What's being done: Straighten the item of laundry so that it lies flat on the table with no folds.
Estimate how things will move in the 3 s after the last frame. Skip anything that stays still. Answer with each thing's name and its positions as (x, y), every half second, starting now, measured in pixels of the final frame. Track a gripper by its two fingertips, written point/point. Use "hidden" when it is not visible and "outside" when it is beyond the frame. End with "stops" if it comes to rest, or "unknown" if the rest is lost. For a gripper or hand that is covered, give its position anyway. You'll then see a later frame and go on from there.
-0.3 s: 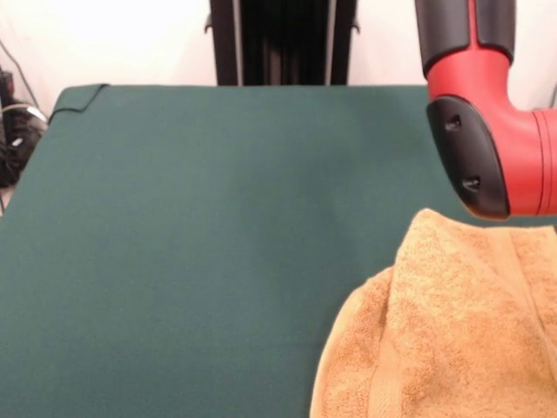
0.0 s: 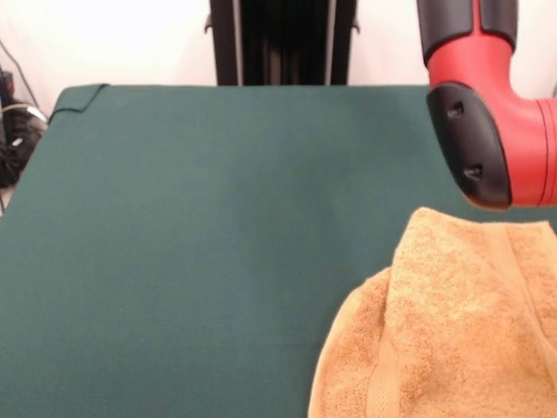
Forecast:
gripper: outside outside outside/(530, 331) (512, 316)/(458, 295) (408, 299)/(365, 278) (373, 290)/(334, 271) (380, 292)/(342, 275)

